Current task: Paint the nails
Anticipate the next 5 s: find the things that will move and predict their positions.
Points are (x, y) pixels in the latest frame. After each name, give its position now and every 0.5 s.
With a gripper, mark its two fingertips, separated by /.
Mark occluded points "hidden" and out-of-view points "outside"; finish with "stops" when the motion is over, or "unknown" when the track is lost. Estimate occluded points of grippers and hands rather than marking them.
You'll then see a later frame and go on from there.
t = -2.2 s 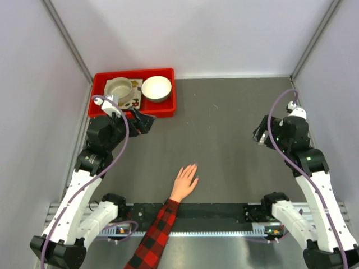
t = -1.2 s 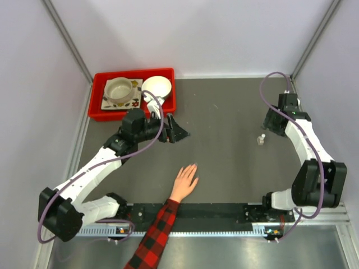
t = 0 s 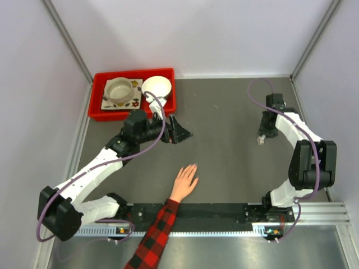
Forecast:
clear nail polish bottle: (260, 141) (256, 139) (240, 130) (223, 123) (218, 129) (215, 135) (215, 137) (214, 136) (214, 133) (208, 125) (203, 122)
white nail polish cap with brush: (263, 137) (258, 135) (243, 126) (229, 120) (224, 126) (222, 132) (221, 133) (221, 131) (220, 127) (214, 118) (210, 116)
robot's left gripper: (182, 132)/(193, 134) (182, 133)/(193, 135) (197, 135)/(209, 145) (210, 121)/(218, 131) (216, 142)/(216, 143) (216, 135)/(215, 140) (216, 135)/(216, 137) (216, 138)/(216, 139) (214, 137)/(214, 138) (208, 124)/(210, 126) (203, 120)/(206, 123)
robot's right gripper: (262, 136)/(266, 137) (263, 136)/(263, 136) (244, 121)/(244, 121) (230, 118)/(230, 118) (226, 125)/(226, 125) (223, 130)/(224, 130) (222, 130)/(223, 130) (221, 130)/(221, 130) (215, 131)/(218, 123) (217, 106)/(225, 109) (215, 106)/(220, 110)

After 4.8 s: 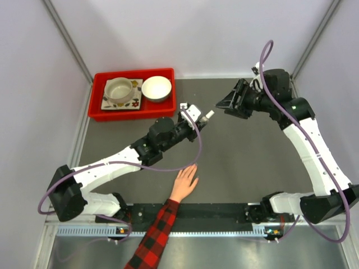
clear nail polish bottle: (203, 122) (204, 123) (206, 123) (206, 124) (206, 124) (205, 127) (200, 134) (194, 138) (187, 130) (181, 125) (183, 133)
white nail polish cap with brush: (209, 115) (210, 117) (213, 118) (212, 117) (213, 117) (216, 113) (219, 113) (217, 126) (212, 143) (207, 163) (204, 172)
robot's left gripper: (203, 120)/(206, 122) (204, 122)/(206, 125) (207, 122)/(210, 125) (208, 122)/(211, 125) (204, 122)/(204, 124) (207, 125)/(206, 126) (201, 132)/(201, 134) (194, 137)/(195, 140) (189, 122)/(190, 125) (178, 118)/(180, 120) (183, 131)/(184, 133)
robot's right gripper: (217, 106)/(224, 110) (210, 110)/(216, 115) (212, 113)/(214, 115) (214, 114)/(215, 114) (212, 110)/(213, 109) (218, 106)/(218, 105) (221, 105)/(222, 105) (219, 121)/(220, 121) (210, 138)/(211, 138) (203, 156)/(204, 156) (205, 167)/(205, 167)

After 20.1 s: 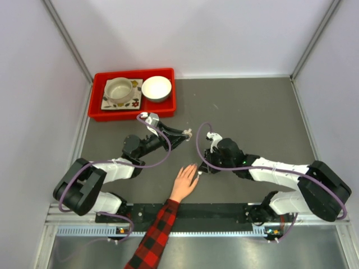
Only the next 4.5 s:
clear nail polish bottle: (187, 134) (187, 134) (187, 134) (191, 137) (199, 144) (202, 148) (202, 146) stops
white nail polish cap with brush: (200, 173) (199, 173) (200, 172) (207, 163) (218, 146) (217, 138) (215, 139) (215, 137) (213, 136) (212, 136)
robot's left gripper: (187, 133)/(189, 135) (187, 133)/(189, 135) (187, 133)/(188, 135) (189, 131)/(190, 133) (201, 143)/(201, 146) (203, 147)/(203, 150) (203, 143)/(203, 147) stops
robot's right gripper: (199, 168)/(200, 168) (200, 169)/(200, 168) (198, 167)/(199, 166) (206, 162)/(208, 161) (220, 136)/(222, 136) (219, 129)/(220, 128) (216, 133)/(217, 132) (216, 130)/(217, 129) (214, 129)/(215, 129) (213, 129)/(214, 128)

